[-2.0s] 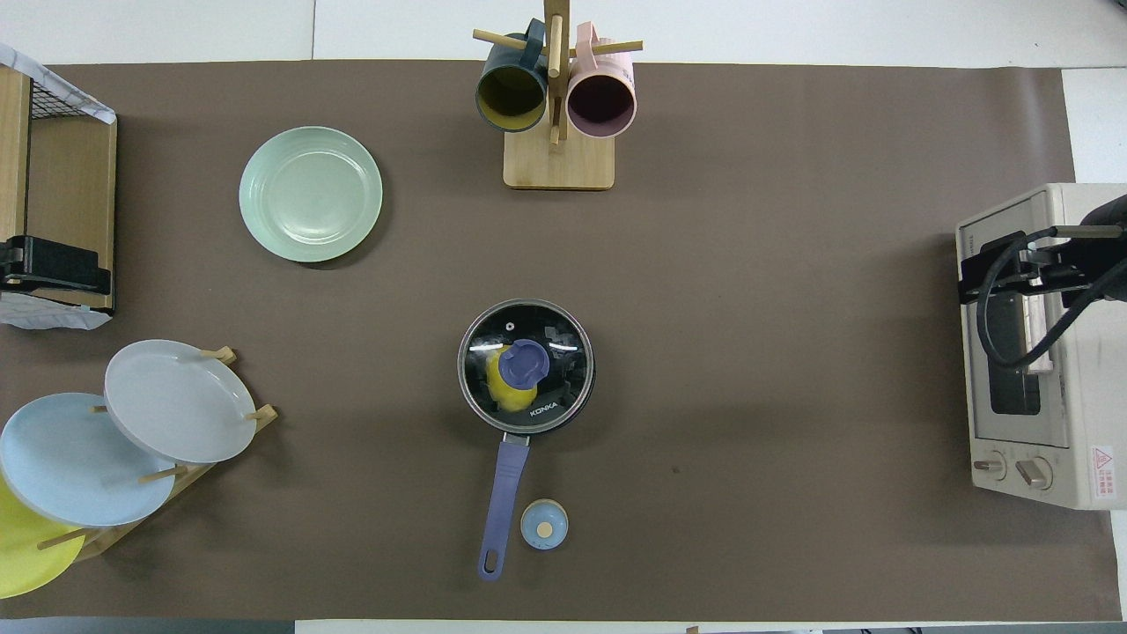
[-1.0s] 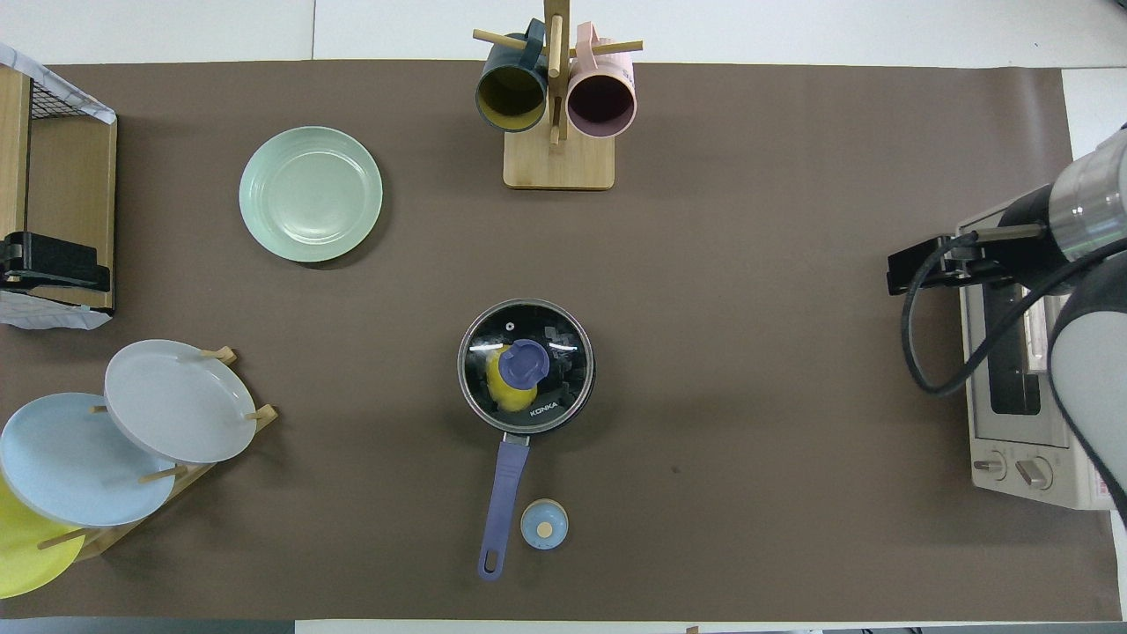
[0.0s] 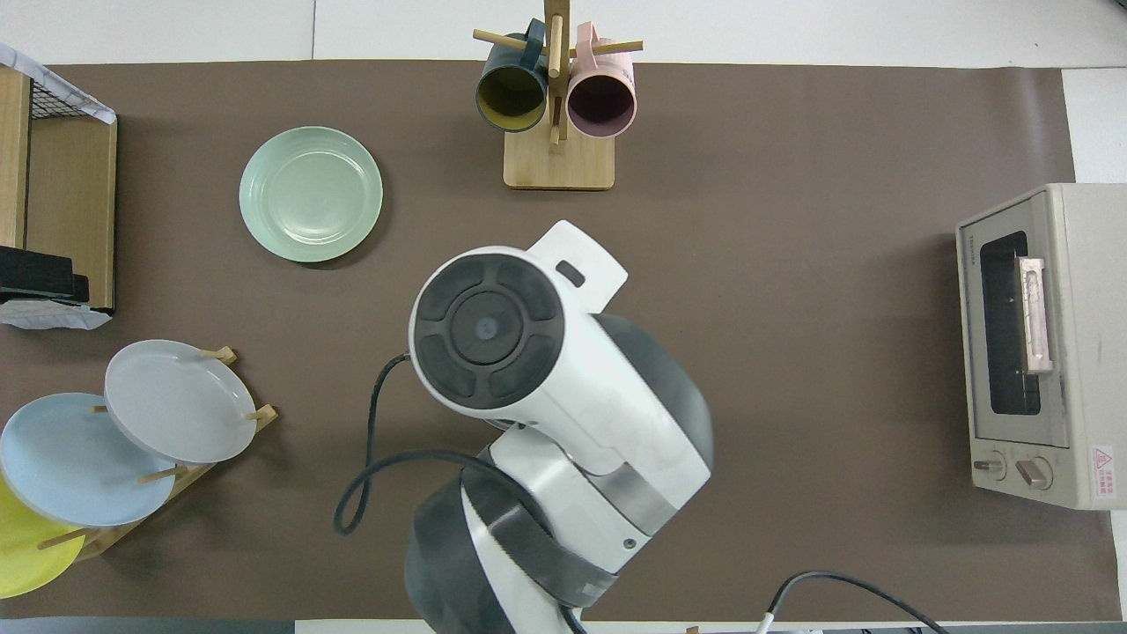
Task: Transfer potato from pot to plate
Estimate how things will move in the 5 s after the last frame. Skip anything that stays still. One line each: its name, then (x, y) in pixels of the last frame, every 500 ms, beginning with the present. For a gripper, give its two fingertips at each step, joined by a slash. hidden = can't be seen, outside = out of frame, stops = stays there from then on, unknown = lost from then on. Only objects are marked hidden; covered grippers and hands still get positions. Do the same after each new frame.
glass lid with blue knob: hidden (525, 365) (525, 365) (525, 365) (528, 361) (537, 351) (647, 284) (814, 278) (834, 282) stops
robot's left gripper: (72, 287)/outside (79, 287)/outside (73, 281)/outside (41, 288)/(40, 288) (76, 279)/outside (83, 275)/outside (54, 280)/(42, 282) (197, 277)/(149, 283) (472, 322)/(392, 337) (540, 325)/(470, 346) (542, 334)/(477, 356)
robot's right gripper: (561, 343)/(477, 351) (539, 331)/(465, 340) (550, 345)/(479, 354) (558, 358)/(488, 367) (549, 360)/(499, 367) (557, 348)/(507, 355) (703, 268)/(649, 280) (851, 258)/(801, 273) (865, 281)/(821, 296) (869, 275)/(826, 288) (858, 278)/(817, 291)

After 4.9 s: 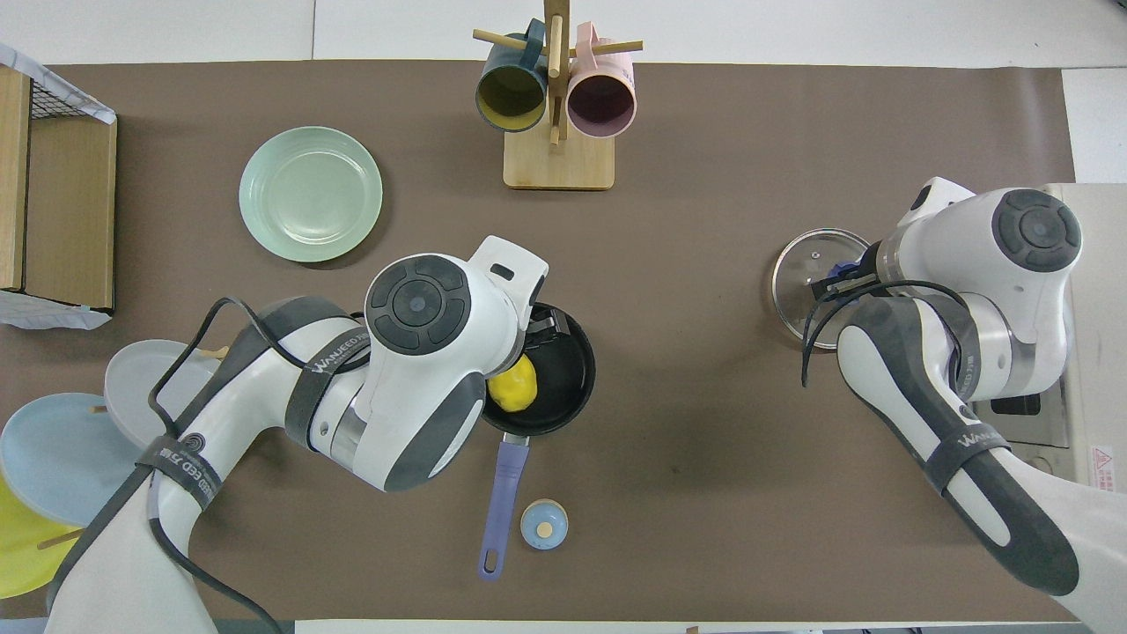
yellow potato: (511, 377) (511, 377) (511, 377) (515, 378) (517, 377) (522, 377) (525, 377) (528, 378) (533, 379) (501, 357) (368, 256)
robot's left gripper: (542, 333)/(476, 355) (547, 335)/(484, 357) (555, 343)/(495, 366) (556, 344)/(496, 368) (560, 330)/(500, 355) (556, 343)/(496, 366) (553, 355)/(491, 372) (556, 362)/(499, 377) (548, 364)/(508, 375) (523, 338)/(478, 349) (341, 211)/(289, 222)
robot's right gripper: (860, 278)/(818, 291) (861, 272)/(820, 287) (875, 263)/(815, 285) (935, 264)/(860, 277) (1033, 299)/(939, 312) (1052, 300)/(957, 305) (1041, 299)/(948, 305) (1052, 296)/(957, 301) stops

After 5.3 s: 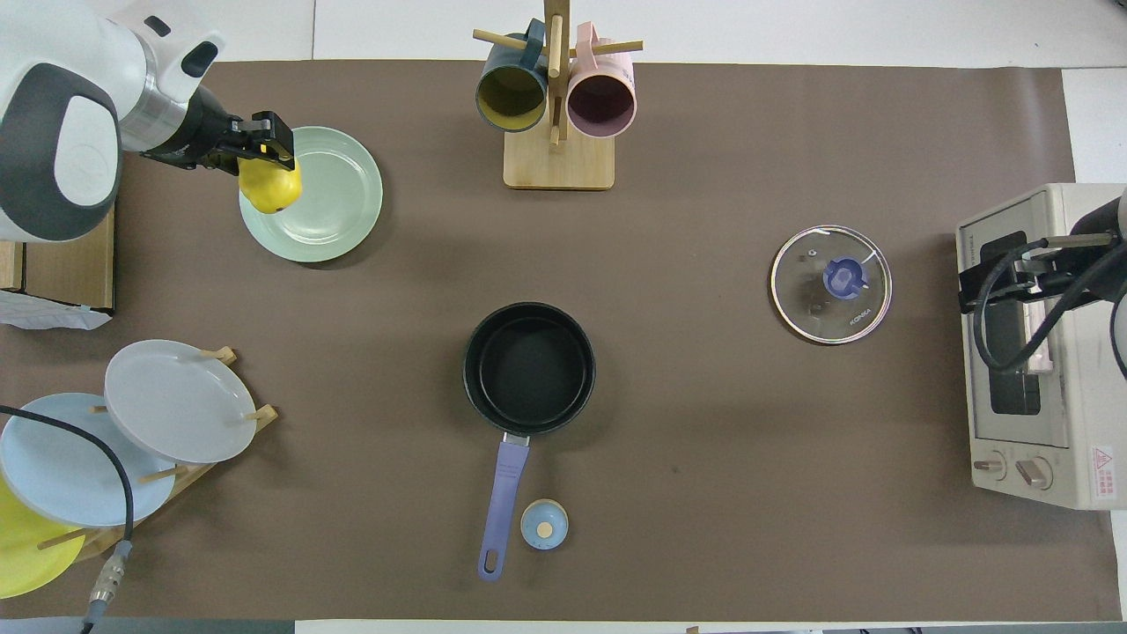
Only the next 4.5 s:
yellow potato: (269, 181) (287, 171) (296, 177) (306, 185) (331, 169) stops
robot's left gripper: (283, 156)/(237, 161) (298, 155)/(259, 154) (312, 166)/(274, 165) (319, 172)/(270, 168) (246, 140)/(172, 137) (107, 211)/(8, 211) (94, 333)/outside (111, 328)/(10, 328) (109, 311)/(4, 309) (114, 302)/(10, 301)

